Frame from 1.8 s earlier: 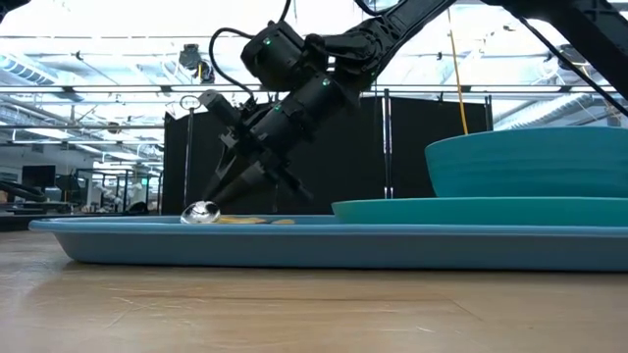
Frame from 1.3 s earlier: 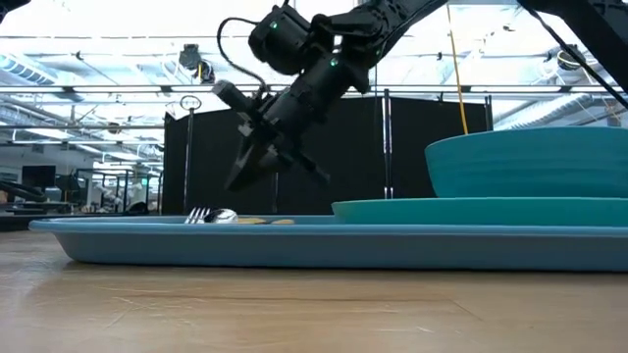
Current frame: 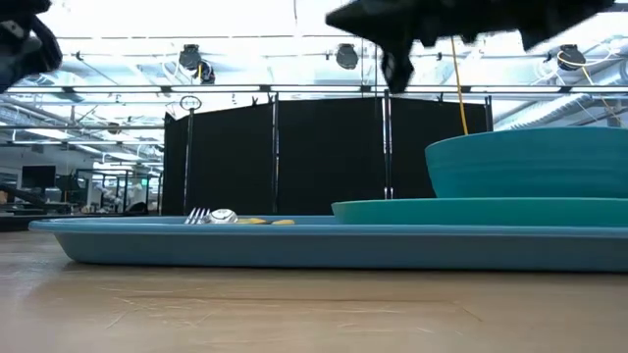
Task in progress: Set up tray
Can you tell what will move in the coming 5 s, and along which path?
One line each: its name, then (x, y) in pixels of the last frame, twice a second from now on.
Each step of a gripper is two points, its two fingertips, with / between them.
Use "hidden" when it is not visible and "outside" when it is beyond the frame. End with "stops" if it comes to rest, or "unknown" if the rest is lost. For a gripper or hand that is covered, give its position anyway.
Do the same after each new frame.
teal bowl: (532, 168) (532, 168) (532, 168) (532, 168) (532, 168) (532, 168) (521, 168) (495, 168) (469, 168) stops
robot's left gripper: (44, 4)/outside (81, 1)/outside (105, 19)/(101, 13) (106, 31)/(103, 25) (108, 63)/(107, 57) (113, 79)/(113, 73) stops
robot's right gripper: (316, 18)/(316, 19) outside outside (356, 46)/(356, 46) (495, 115)/(495, 115) (481, 177)/(481, 177) (432, 197)/(432, 197) (392, 192)/(392, 192) (386, 188)/(386, 188) (397, 134)/(397, 134) (535, 163)/(535, 163)

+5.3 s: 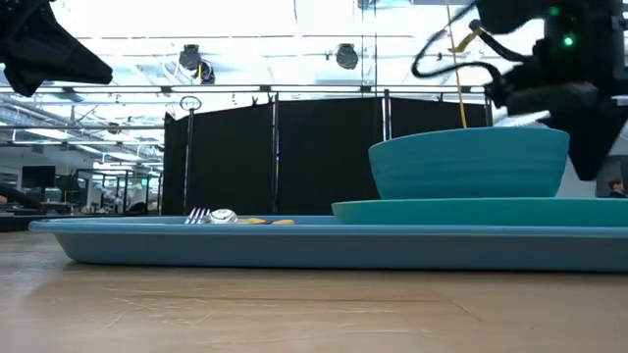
teal bowl: (469, 168) (477, 166) (466, 166) (455, 166) (436, 165) (423, 165) stops
teal plate: (494, 213) (490, 213) (481, 213) (472, 213) (455, 213) (444, 213) stops
robot's left gripper: (112, 80)/(111, 74) (112, 77)/(111, 71) (113, 79)/(112, 73) (114, 78)/(113, 73) (114, 78)/(113, 72) (117, 71)/(116, 65) outside (262, 10)/(257, 1) (180, 75)/(175, 69) (161, 81)/(156, 76) (154, 105)/(151, 101)
robot's right gripper: (584, 180)/(584, 180) (602, 227)/(602, 227) (591, 227)/(591, 227) (589, 227)/(589, 227) (569, 228)/(569, 228) (516, 150)/(516, 150) outside outside outside (569, 10)/(569, 10) (569, 73)/(569, 73)

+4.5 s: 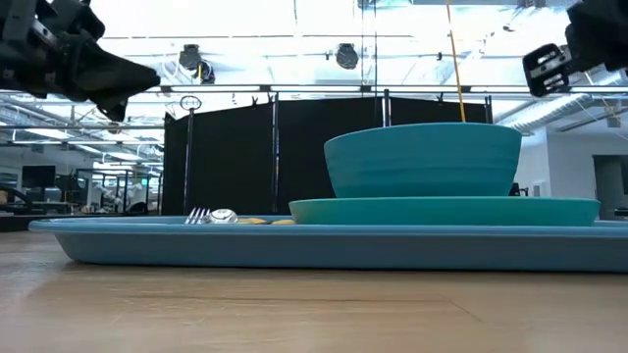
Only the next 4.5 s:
robot's left gripper: (161, 81)/(156, 76) (154, 105)/(151, 101) (154, 112)/(151, 108) stops
robot's right gripper: (569, 10)/(569, 10) (569, 73)/(569, 73) (527, 95)/(527, 95) (525, 85)/(525, 85) stops

